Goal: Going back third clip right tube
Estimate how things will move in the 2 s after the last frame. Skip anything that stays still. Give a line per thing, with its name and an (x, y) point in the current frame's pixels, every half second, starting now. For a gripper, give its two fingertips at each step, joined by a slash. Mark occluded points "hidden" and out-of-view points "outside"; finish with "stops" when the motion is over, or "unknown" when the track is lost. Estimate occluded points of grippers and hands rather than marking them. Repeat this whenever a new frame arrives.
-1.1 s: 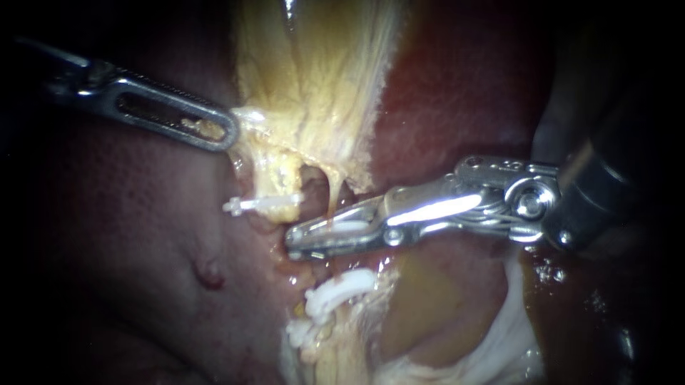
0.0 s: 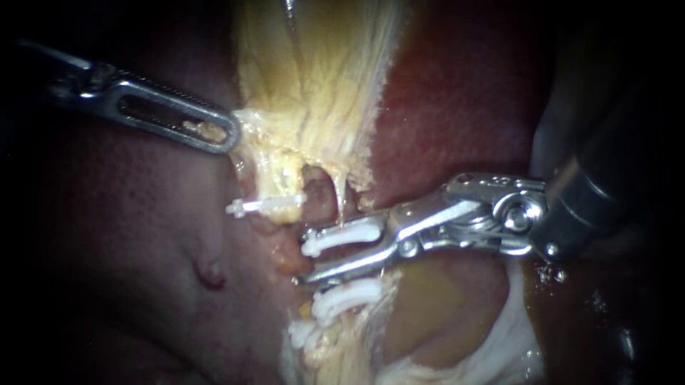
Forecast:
white surgical clip: (341, 236) (347, 210) (342, 209) (340, 211) (353, 211)
yellow gallbladder: (310, 94) (312, 92) (312, 92) (312, 92) (325, 96)
white surgical clip: (265, 205) (268, 204) (268, 204) (269, 205) (300, 219)
left gripper: (239, 136)/(236, 141) (240, 136)/(237, 141) (238, 137)/(235, 142) (240, 138)/(236, 143) (281, 160)/(277, 166)
right gripper: (305, 233)/(296, 281) (318, 195)/(312, 249) (349, 184)/(349, 247) (403, 184)/(404, 251) (424, 184)/(426, 253)

